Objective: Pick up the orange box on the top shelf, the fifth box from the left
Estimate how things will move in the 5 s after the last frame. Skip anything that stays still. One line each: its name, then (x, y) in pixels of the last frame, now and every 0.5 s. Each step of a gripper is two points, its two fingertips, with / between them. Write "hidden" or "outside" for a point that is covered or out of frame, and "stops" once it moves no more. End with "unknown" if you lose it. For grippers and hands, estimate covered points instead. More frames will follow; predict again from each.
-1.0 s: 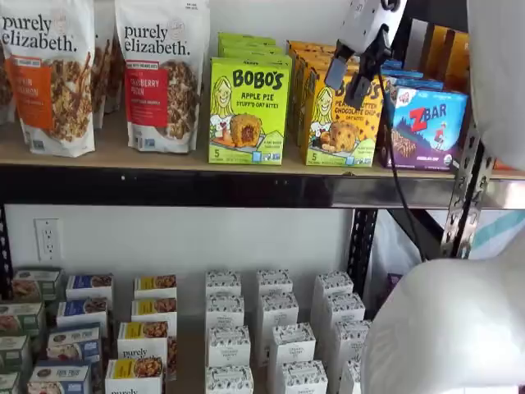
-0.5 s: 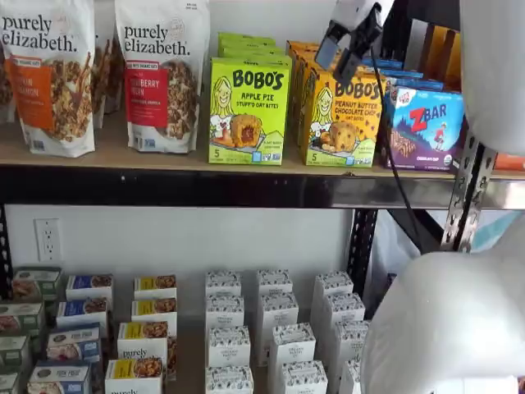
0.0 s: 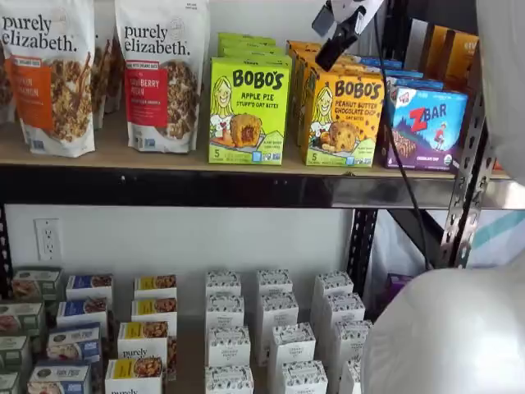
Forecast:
robot gripper: (323, 67)/(318, 31) (332, 76)/(326, 39) (339, 96)/(330, 60) (344, 103)/(332, 67) (343, 108)/(333, 74) (342, 112)/(333, 81) (339, 113)/(333, 88) (338, 113)/(333, 93) stops

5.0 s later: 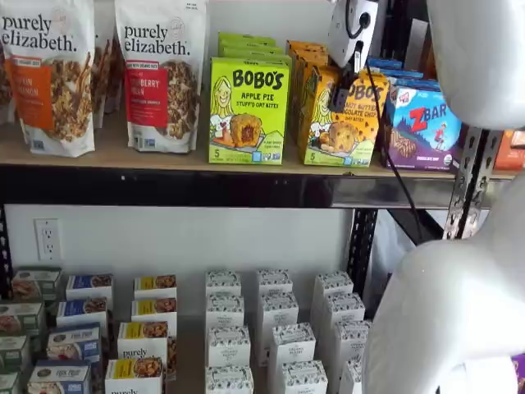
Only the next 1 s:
robot gripper: (336, 110)/(333, 96) (338, 103)/(336, 89) (350, 101)/(347, 87)

